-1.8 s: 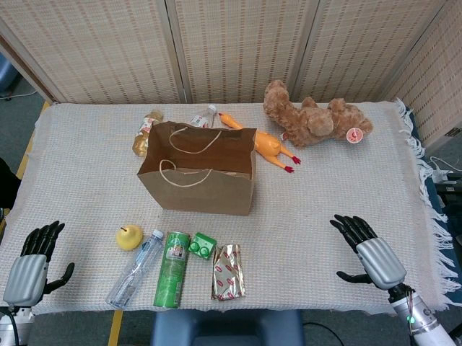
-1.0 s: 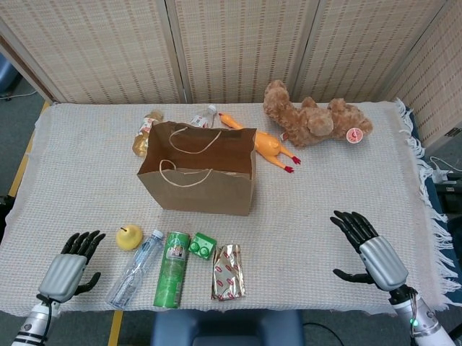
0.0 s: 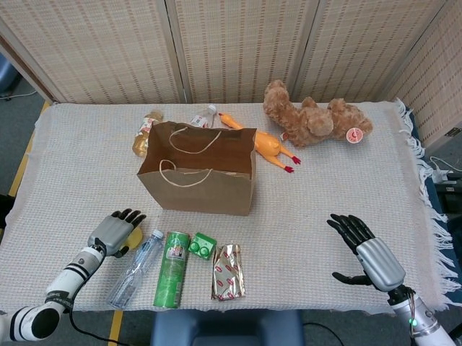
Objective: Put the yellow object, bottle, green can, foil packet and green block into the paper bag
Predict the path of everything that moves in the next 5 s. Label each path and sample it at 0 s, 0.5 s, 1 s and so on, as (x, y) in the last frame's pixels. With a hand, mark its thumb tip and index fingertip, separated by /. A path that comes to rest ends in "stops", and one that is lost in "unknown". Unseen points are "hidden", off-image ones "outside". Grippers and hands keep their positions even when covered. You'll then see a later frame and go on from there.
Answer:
yellow pear: (129, 237) (129, 237) (118, 216) (76, 169) (109, 135) (181, 140) (197, 150) hidden (212, 174) hidden hidden
left robot hand: (128, 248)/(145, 216) (124, 250)/(140, 224) (115, 231)/(127, 203) (84, 183)/(76, 152) (120, 149)/(107, 116) (189, 155)/(184, 120) (201, 167)/(198, 132) (187, 164)/(183, 122) (118, 164)/(118, 130) (113, 218)/(115, 180) (118, 247)/(144, 225)

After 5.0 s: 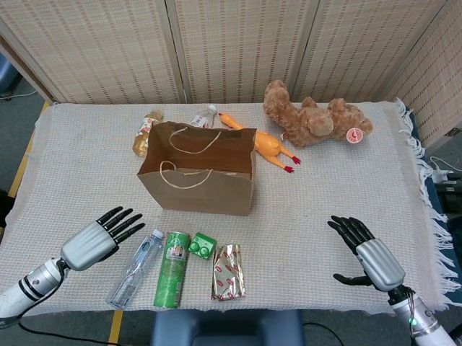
clear plastic bottle: (135, 270) (135, 270) (142, 273) (139, 267) (136, 264) (130, 266) (123, 260) (98, 205) (79, 154) (103, 135) (143, 141)
left robot hand: (118, 247)/(144, 225) (137, 270)/(158, 261) (142, 281)/(165, 274) (139, 272)/(160, 263) (135, 266)/(156, 257) (128, 270)/(149, 262) (122, 266)/(141, 258) (94, 215)/(112, 197) (78, 172)/(82, 135) (112, 154)/(105, 112) (158, 156)/(151, 120)

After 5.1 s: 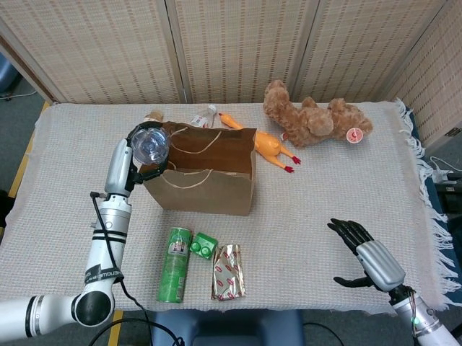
clear plastic bottle: (150, 145) (185, 164) (213, 168) (228, 169) stops
green can: (175, 265) (175, 265) (175, 265) (175, 265) (175, 265) (175, 265) (175, 265) (175, 265) (177, 265) (170, 264) (142, 239)
left robot hand: (166, 159)/(160, 125) (189, 182)/(189, 141) (184, 176)/(183, 136) (150, 166)/(152, 134) (92, 173)/(96, 149) (101, 225)/(121, 197) (134, 272)/(156, 266) (161, 284)/(184, 282) (173, 290)/(197, 290) (167, 289)/(193, 288) (145, 266)/(169, 256)

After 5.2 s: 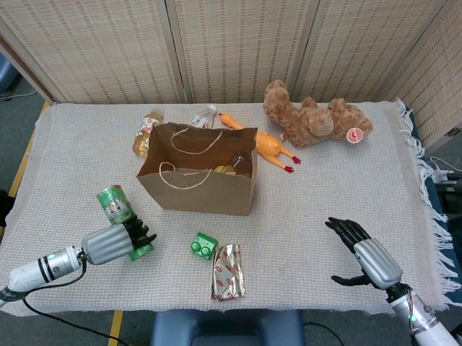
green can: (126, 223) (80, 172) (103, 144) (142, 141) (188, 150) (218, 169) (213, 170) hidden (191, 174) stops
left robot hand: (132, 251)/(155, 236) (95, 193)/(110, 165) (113, 164)/(105, 118) (156, 159)/(140, 111) (198, 170)/(188, 121) (222, 187)/(223, 145) (215, 187)/(214, 142) (213, 187)/(213, 139) (143, 161)/(142, 123) (108, 200)/(117, 187) (139, 268)/(164, 259)

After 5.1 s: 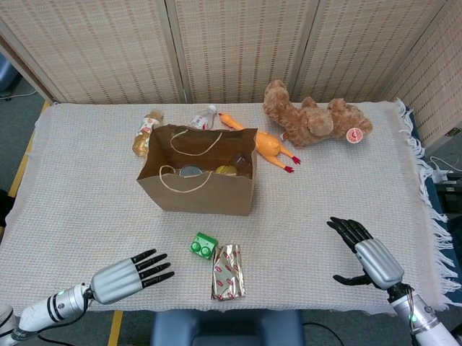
foil packet: (228, 272) (228, 272) (228, 272) (228, 272) (228, 272) (221, 276) (199, 274) (152, 234) (95, 168) (129, 139) (190, 137)
green toy block: (204, 246) (204, 246) (204, 246) (204, 246) (204, 246) (200, 246) (188, 239) stops
left robot hand: (146, 282)/(173, 274) (174, 303)/(199, 298) (200, 303)/(222, 306) (216, 298)/(240, 299) (216, 289)/(243, 285) (211, 287)/(238, 283) (198, 283)/(216, 277) (158, 244)/(170, 230) (96, 185)/(101, 157) (131, 158)/(122, 126) (190, 157)/(186, 124)

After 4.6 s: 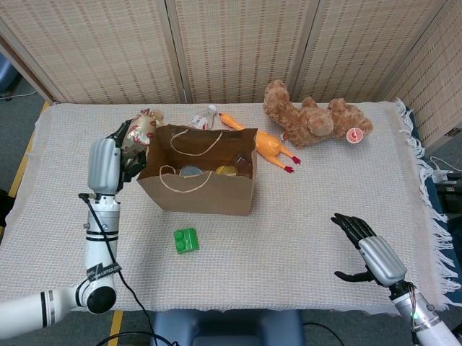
green can: (191, 176) (191, 176) hidden hidden hidden hidden (165, 174) stops
foil packet: (140, 136) (202, 138) (222, 161) (227, 162) hidden hidden hidden hidden hidden hidden hidden
left robot hand: (143, 154)/(131, 123) (202, 158)/(200, 124) (215, 172)/(215, 123) (212, 167)/(212, 123) (198, 159)/(197, 115) (146, 183)/(151, 148) (109, 216)/(122, 188) (137, 265)/(163, 247) (175, 262)/(198, 259) (185, 254)/(210, 251) (185, 249)/(212, 243)

